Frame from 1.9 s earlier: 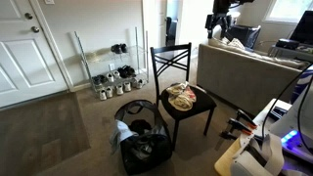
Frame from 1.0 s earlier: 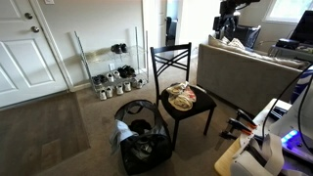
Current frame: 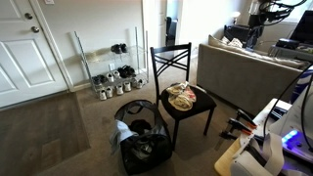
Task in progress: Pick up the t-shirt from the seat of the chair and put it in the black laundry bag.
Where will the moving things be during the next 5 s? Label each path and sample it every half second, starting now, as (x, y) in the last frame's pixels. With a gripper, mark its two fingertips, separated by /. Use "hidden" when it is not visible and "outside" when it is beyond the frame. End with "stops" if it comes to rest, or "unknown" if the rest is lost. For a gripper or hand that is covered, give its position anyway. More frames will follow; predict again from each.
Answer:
gripper: (253, 45)/(244, 48) (259, 47)/(251, 50) (259, 47)/(251, 50) (259, 47)/(251, 50) (259, 47)/(251, 50) (259, 47)/(251, 50) (251, 44)/(243, 47) (222, 43)/(215, 45) (207, 49)/(199, 51) stops

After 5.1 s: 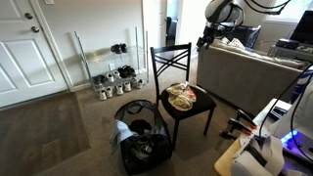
gripper: (206, 50)/(198, 52) (206, 50)/(198, 52) (206, 50)/(198, 52) (206, 50)/(198, 52) (201, 49)/(193, 51) (193, 55)/(184, 57) (190, 60)/(181, 62) (190, 63)/(181, 64) (191, 65)/(182, 66) (190, 67)/(181, 68) (189, 78)/(180, 80)

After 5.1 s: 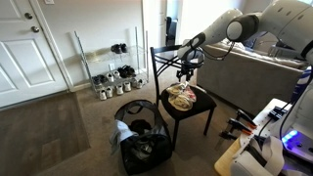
beige t-shirt with red print: (181, 96) (181, 96) (181, 96) (181, 96) (181, 96) (181, 95) (181, 93) (181, 91) (181, 91) (181, 91) (175, 92)
gripper: (189, 80)/(180, 82) (189, 85)/(180, 86) (185, 88)/(176, 87) (183, 88)/(177, 88) (180, 87)/(179, 87) (179, 81)/(178, 81) (177, 75)/(176, 75) (179, 73)/(178, 73) (180, 73)/(179, 73) (180, 74)/(179, 74) (171, 73)/(170, 73)

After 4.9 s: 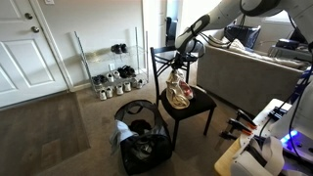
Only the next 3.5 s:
beige t-shirt with red print: (178, 91) (165, 95) (160, 94) (154, 99) (148, 104) (144, 113) (143, 130) (142, 135)
gripper: (175, 72)/(173, 73) (164, 78)/(163, 78) (157, 76)/(156, 77) (150, 75)/(149, 76) (144, 80)/(143, 81) (145, 80)/(142, 84) (152, 76)/(146, 81) (154, 74)/(148, 80)

